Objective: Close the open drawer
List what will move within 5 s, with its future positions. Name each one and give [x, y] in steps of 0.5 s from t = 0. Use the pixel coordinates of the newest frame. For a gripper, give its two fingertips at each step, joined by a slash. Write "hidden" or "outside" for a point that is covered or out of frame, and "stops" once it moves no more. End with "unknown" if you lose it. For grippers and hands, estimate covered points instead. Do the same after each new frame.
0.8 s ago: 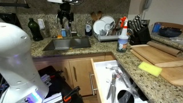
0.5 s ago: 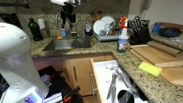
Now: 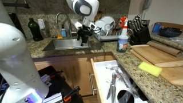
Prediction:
wooden drawer with metal handle: [114, 84] [115, 84] [118, 83] [121, 83] [124, 83] [127, 82] [130, 82] [132, 81] [134, 81] [136, 81] [137, 81]
black robot gripper: [78, 40]/[82, 46] [83, 53]/[83, 60] [89, 59]/[89, 66] [94, 63]/[94, 70] [100, 68]/[100, 75] [104, 69]/[103, 76] [107, 69]/[106, 77] [111, 70]/[109, 78] [113, 69]/[112, 77] [116, 68]/[115, 76] [118, 68]/[116, 76]

